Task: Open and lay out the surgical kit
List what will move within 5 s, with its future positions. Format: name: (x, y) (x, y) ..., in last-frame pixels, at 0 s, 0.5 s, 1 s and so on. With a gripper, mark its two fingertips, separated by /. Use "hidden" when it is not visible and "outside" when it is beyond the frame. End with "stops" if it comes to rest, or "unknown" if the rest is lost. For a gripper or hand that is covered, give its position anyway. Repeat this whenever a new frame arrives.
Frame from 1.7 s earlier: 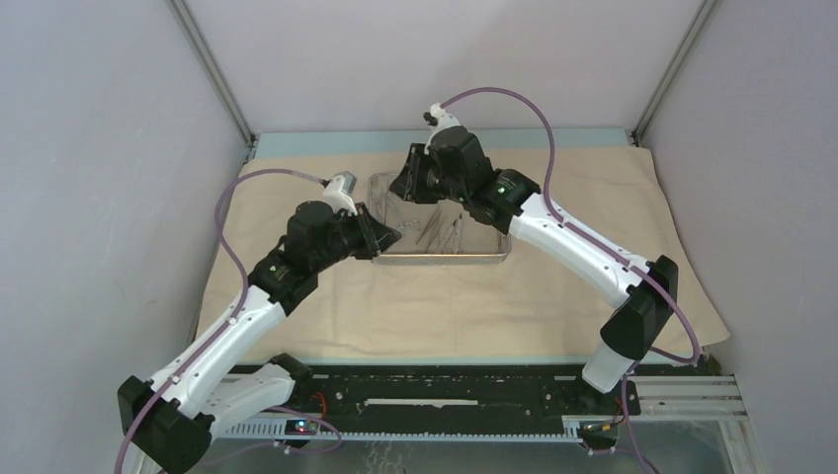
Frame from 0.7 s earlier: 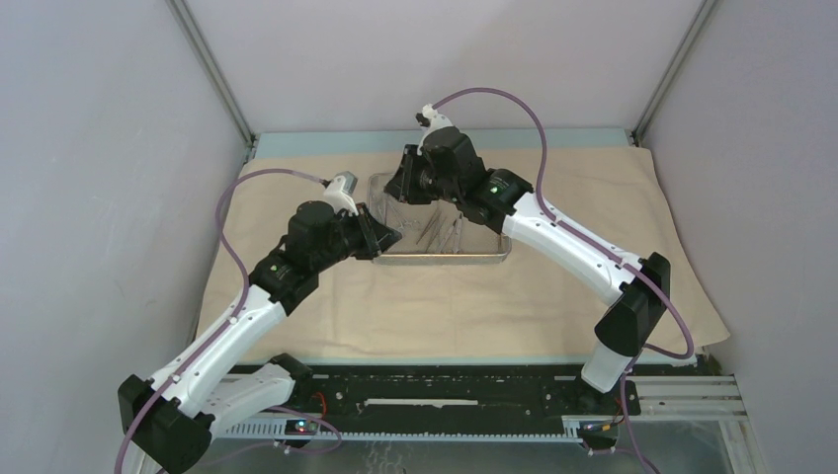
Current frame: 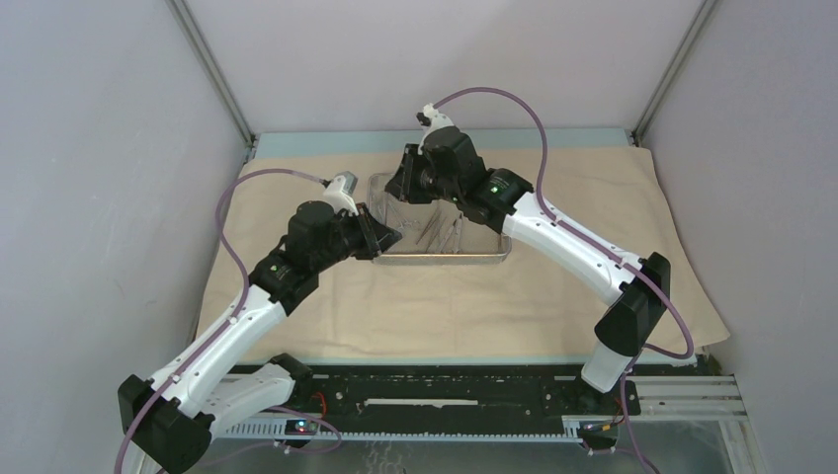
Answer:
slim metal tweezers: (386, 212) (390, 211) (393, 210) (424, 210) (497, 213) (550, 217) stops
robot's left gripper: (398, 234)/(400, 234) (398, 234)/(400, 234) (398, 234)/(400, 234) (381, 233)/(407, 232) (365, 232)/(396, 231) (354, 238)/(386, 238) stops
robot's right gripper: (388, 188)/(391, 188) (388, 188)/(391, 188) (388, 191)/(388, 191) (420, 174)/(420, 174) (512, 180)/(512, 180) (549, 202)/(549, 202) (551, 207)/(551, 207) (553, 201)/(554, 201) (554, 201)/(559, 201) (551, 195)/(555, 195) (548, 203)/(551, 203)

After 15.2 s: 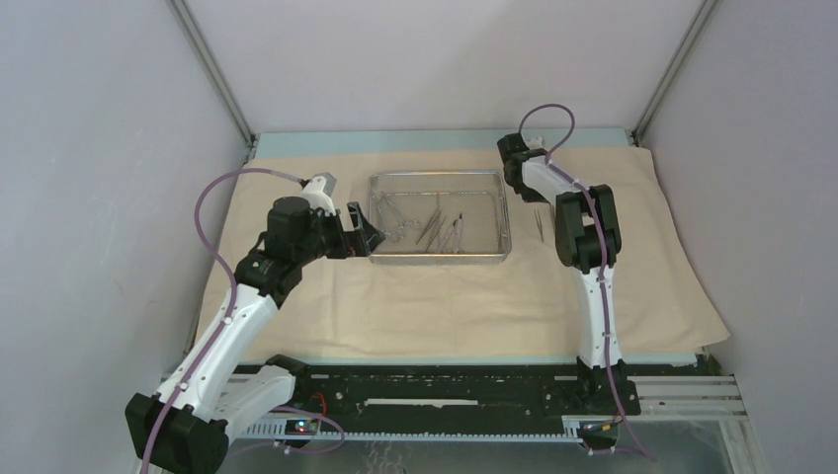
robot's right gripper: (550, 200)/(550, 200) (549, 203)/(549, 203) (548, 203)/(550, 203) (541, 201)/(545, 200) (533, 177)/(541, 177) (468, 201)/(473, 201) (463, 223)/(468, 223) (460, 221)/(466, 220) (457, 211)/(463, 211) stops

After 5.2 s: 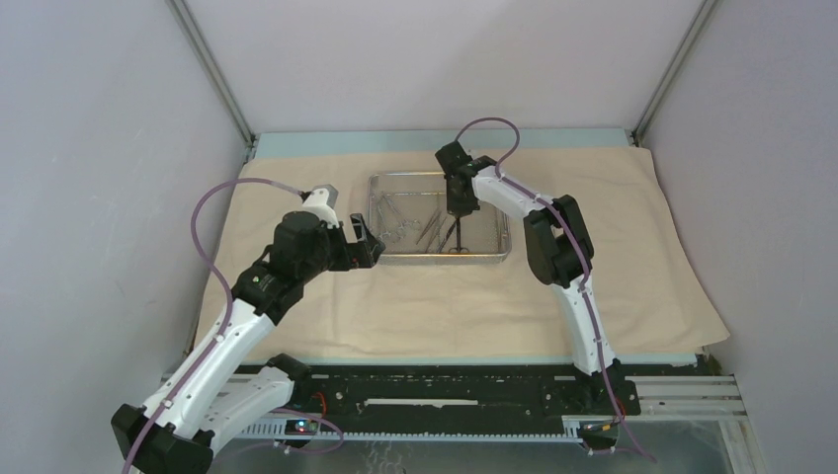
large surgical scissors: (460, 234) (462, 233) (463, 233) (464, 230) (465, 229) (464, 224) (466, 215) (481, 239) (498, 281) (506, 319) (503, 319)
robot's right gripper: (461, 214)/(461, 214) (462, 214)/(462, 214) (464, 211)/(464, 211) (466, 206)/(466, 206) (464, 201)/(464, 201) (464, 197)/(464, 197) (466, 185)/(466, 185) (482, 185)/(482, 185) (497, 254)/(497, 254) (506, 288)/(506, 288) (500, 287)/(500, 287)

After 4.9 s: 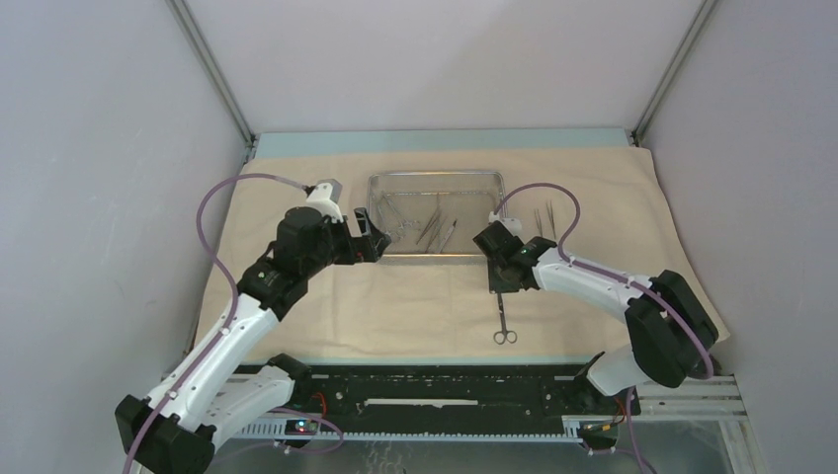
robot's right gripper: (500, 287)/(500, 287) (502, 287)/(502, 287) (503, 287)/(506, 287) (499, 270)/(513, 271) (466, 229)/(479, 229) (457, 217)/(465, 218) (456, 217)/(464, 218) (451, 222)/(456, 222) (453, 220)/(453, 220) (454, 211)/(454, 211) (452, 204)/(452, 204)

